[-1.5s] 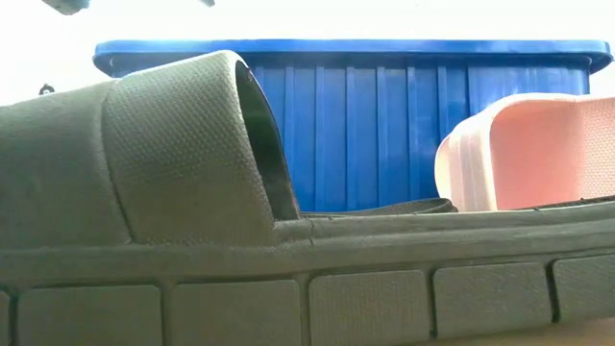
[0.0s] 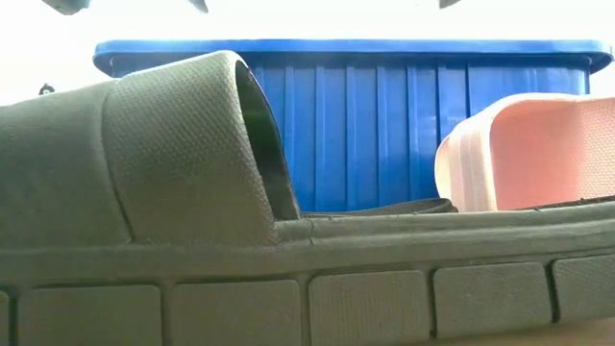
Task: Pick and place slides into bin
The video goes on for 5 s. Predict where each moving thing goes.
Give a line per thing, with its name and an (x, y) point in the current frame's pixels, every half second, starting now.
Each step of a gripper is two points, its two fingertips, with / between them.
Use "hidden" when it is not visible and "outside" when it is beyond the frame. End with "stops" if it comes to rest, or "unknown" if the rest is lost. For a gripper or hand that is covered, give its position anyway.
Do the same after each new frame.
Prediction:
black slide sandal: (452, 1) (455, 10) (429, 25) hidden hidden hidden hidden hidden hidden hidden hidden
right gripper: outside outside (394, 12)/(406, 14) (416, 52)/(426, 56) (411, 80)/(421, 84) (413, 88)/(425, 93) (419, 93)/(435, 99) (419, 93)/(438, 99) (409, 86)/(431, 93) (400, 78)/(425, 87) outside

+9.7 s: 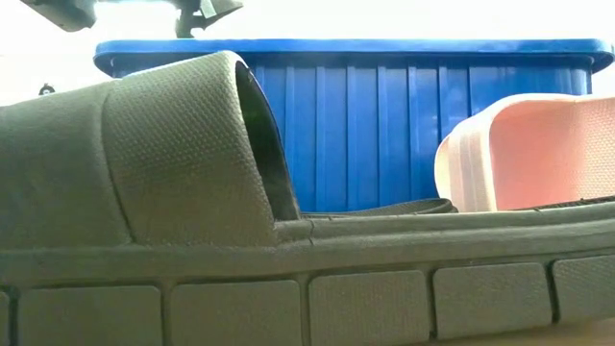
right gripper: outside outside outside outside outside outside outside outside (406, 77)/(417, 77) (392, 84)/(403, 85) (379, 94)/(391, 96)

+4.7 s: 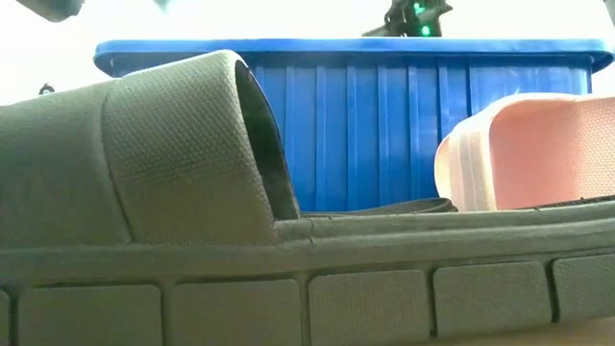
right gripper: (386, 86)/(398, 88) (376, 98)/(388, 100) (367, 108)/(378, 110) (363, 108)/(380, 110) (354, 106)/(388, 111) (355, 102)/(393, 107) (366, 89)/(405, 93) (382, 69)/(420, 71) outside outside outside

